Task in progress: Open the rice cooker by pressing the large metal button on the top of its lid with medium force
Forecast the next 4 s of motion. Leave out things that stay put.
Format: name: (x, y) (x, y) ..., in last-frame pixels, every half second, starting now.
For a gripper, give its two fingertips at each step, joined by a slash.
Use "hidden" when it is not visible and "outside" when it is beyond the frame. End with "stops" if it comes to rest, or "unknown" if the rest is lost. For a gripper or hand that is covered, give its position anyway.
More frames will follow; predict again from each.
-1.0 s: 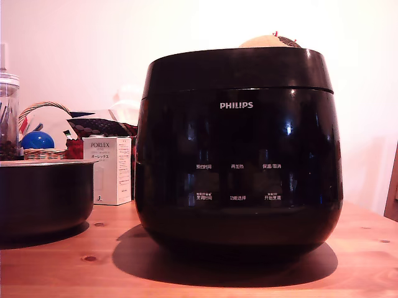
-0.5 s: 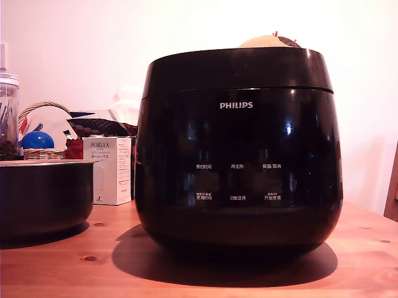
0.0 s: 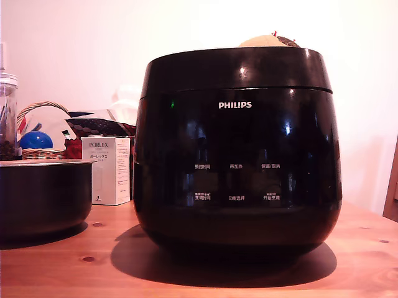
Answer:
black robot gripper: outside outside outside (208, 3)/(206, 1) (236, 45)/(234, 43) (238, 46)/(236, 44) (240, 48)/(238, 46) (242, 50)/(240, 48) (243, 52)/(241, 49)

